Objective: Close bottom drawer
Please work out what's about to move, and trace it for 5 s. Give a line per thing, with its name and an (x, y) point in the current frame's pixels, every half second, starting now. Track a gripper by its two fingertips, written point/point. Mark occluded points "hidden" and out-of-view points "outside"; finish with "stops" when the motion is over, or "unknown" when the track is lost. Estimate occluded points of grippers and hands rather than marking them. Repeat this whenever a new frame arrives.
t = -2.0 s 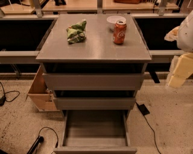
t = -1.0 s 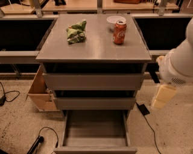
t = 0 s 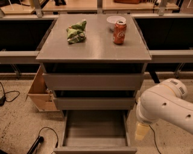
robot gripper with yellow fingers: (138, 139)/(139, 99) (136, 142)/(137, 104) (133, 145)/(135, 113) (129, 151)/(132, 119) (126, 153)/(129, 122) (125, 151)/(127, 130) (125, 144)/(127, 137) (125, 144)/(126, 140) (123, 149)/(123, 146) (121, 153)/(122, 151) outside

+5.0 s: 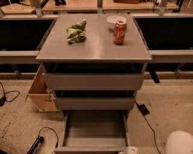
gray drawer: (95, 132) (95, 129) (95, 125) (95, 121) (95, 118) (95, 115) (95, 113) (95, 112) (95, 112) (95, 111) (95, 109)
robot gripper with yellow fingers: outside outside outside (112, 147)/(113, 144) (110, 141)/(111, 138) (109, 135)/(110, 132) (107, 130)/(108, 126) (106, 126)/(107, 123) (106, 126)/(107, 123) (106, 131)/(108, 121) (106, 135)/(110, 119)

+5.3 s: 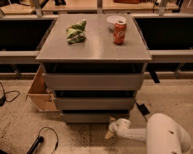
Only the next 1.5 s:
robot gripper with yellow fingers: (106, 138)/(110, 117) (107, 135)/(110, 120) (108, 132)/(110, 122) (109, 129)/(110, 124)

